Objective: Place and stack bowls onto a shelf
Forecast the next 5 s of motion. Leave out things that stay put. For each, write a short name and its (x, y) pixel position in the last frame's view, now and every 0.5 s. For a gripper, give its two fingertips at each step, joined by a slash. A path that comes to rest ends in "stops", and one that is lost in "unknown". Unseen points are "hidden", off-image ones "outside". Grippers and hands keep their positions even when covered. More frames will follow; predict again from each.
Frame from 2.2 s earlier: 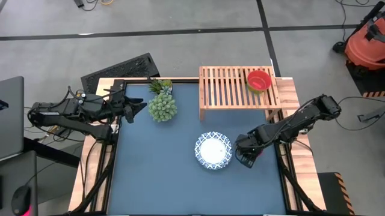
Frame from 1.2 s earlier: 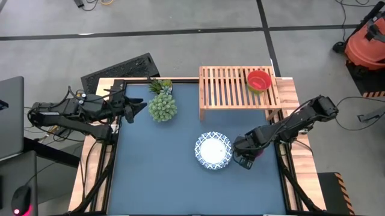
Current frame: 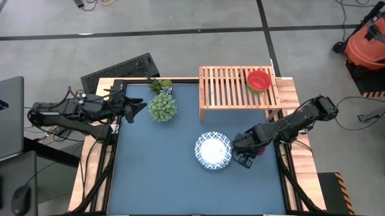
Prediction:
pink bowl: (254, 146) (254, 145) (250, 143) (249, 112) (258, 74) (256, 74) (265, 69) (264, 72) (259, 76) (259, 78) (259, 79)
translucent teal bowl: hidden hidden (239, 172) (239, 181) stops
robot's right gripper: (250, 154)/(250, 154) (248, 154)/(248, 154) (247, 152)/(247, 152) (248, 116)/(248, 116) (255, 78)/(256, 78) (251, 80)/(251, 80) (259, 77)/(259, 77) (264, 82)/(264, 82) (255, 84)/(255, 84) (255, 85)/(255, 84) (256, 87)/(256, 87)

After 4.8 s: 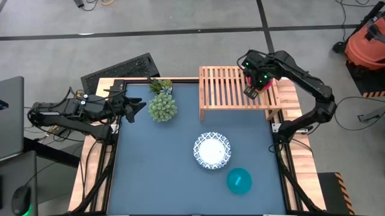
translucent teal bowl: (239, 181) (239, 181) (239, 181) (239, 181) (239, 181) (239, 181) (240, 180) (246, 165) (242, 132) (251, 90) (261, 63)
robot's right gripper: (256, 87)/(256, 86) (255, 88)/(257, 86) (257, 93)/(261, 90) (252, 137)/(255, 133) (242, 192)/(242, 186) (237, 198)/(238, 192) (238, 197)/(238, 194) (247, 182)/(247, 181) (239, 144)/(239, 143) (241, 95)/(241, 94) (252, 70)/(252, 70)

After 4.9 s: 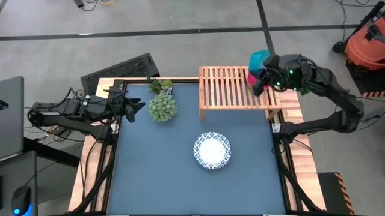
translucent teal bowl: (260, 62) (267, 65) (262, 70) (261, 73) (261, 76) (260, 79) stops
robot's right gripper: (250, 72)/(250, 72) (257, 73)/(258, 73) (257, 80)/(257, 80) (256, 84)/(257, 84) (256, 86)/(256, 86) (255, 88)/(255, 87) (254, 89)/(256, 86) (256, 87)/(261, 81) (255, 84)/(260, 79) (240, 107)/(243, 103) (232, 148)/(232, 141)

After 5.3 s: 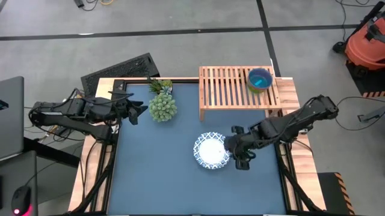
blue-and-white patterned bowl: (212, 151) (212, 151) (212, 151) (212, 151) (212, 151) (211, 150) (212, 149) (214, 135) (217, 110) (220, 85) (220, 80)
robot's right gripper: (230, 158)/(229, 150) (227, 163)/(226, 156) (227, 167)/(224, 160) (225, 167)/(222, 160) (224, 165)/(222, 159) (223, 162)/(221, 158) (223, 161)/(223, 161) (222, 159)/(222, 159) (218, 136)/(218, 136) (223, 101)/(223, 101) (224, 96)/(224, 96)

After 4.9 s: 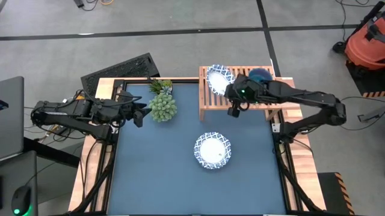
blue-and-white patterned bowl: (212, 151) (212, 151) (212, 151) (212, 151) (212, 151) (212, 151) (212, 151) (212, 151) (212, 150) (211, 150) (210, 128)
robot's right gripper: (225, 96)/(225, 96) (224, 98)/(224, 97) (222, 93)/(224, 85) (225, 133)/(224, 125) (224, 165)/(221, 157) (221, 171)/(218, 163) (220, 171)/(217, 163) (220, 169)/(218, 161) (220, 166)/(218, 162) (220, 164)/(219, 164) (222, 156)/(222, 156)

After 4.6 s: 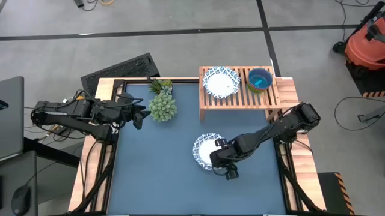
blue-and-white patterned bowl: (211, 151) (210, 122) (211, 95) (219, 77) (221, 78) (223, 80) stops
robot's right gripper: (220, 164)/(220, 164) (223, 152)/(222, 151) (226, 101)/(226, 101) (225, 89)/(225, 89) (227, 92)/(227, 91) (228, 90)/(228, 86) (226, 95)/(228, 87) (226, 144)/(225, 136) (226, 167)/(223, 160) (225, 171)/(221, 164) (222, 170)/(220, 165)

